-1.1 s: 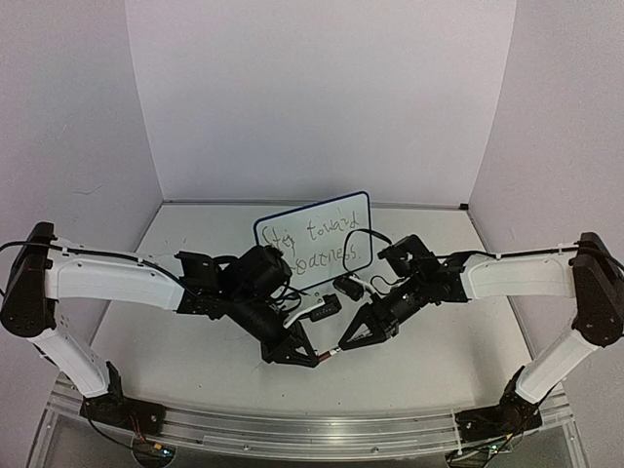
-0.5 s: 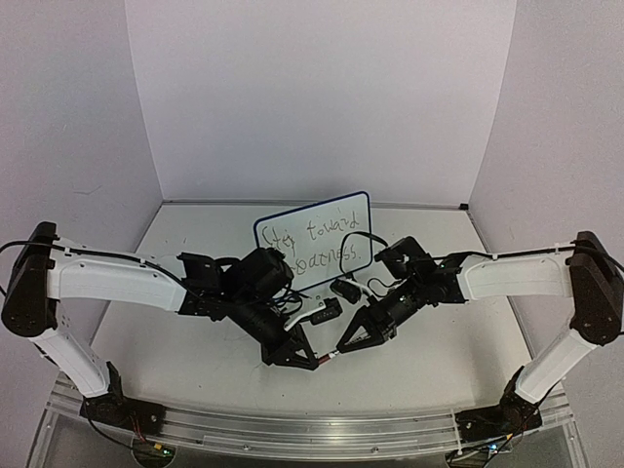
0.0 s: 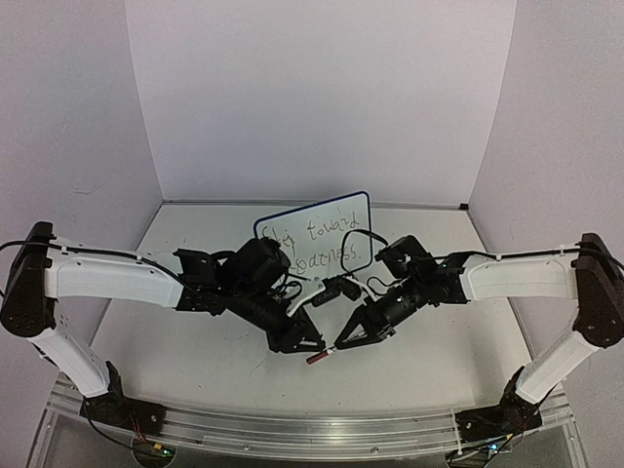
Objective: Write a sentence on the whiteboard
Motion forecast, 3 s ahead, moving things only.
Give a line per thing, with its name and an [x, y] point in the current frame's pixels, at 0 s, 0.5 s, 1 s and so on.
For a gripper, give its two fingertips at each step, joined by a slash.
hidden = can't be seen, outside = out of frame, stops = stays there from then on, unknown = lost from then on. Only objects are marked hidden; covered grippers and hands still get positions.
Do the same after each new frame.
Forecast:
white marker with red cap: [337, 348] [405, 290] [413, 280] [404, 288] stops
left gripper: [321, 350]/[325, 344] [248, 283]/[253, 277] [221, 264]/[225, 258] [210, 256]/[215, 251] [176, 254]/[178, 239] [162, 257]/[160, 236] [162, 261]/[158, 239]
right gripper: [338, 349]/[335, 344] [399, 294]/[397, 290] [409, 275]/[405, 269] [407, 268]/[400, 257] [448, 266]/[444, 251] [468, 273]/[469, 253] [471, 277]/[476, 254]

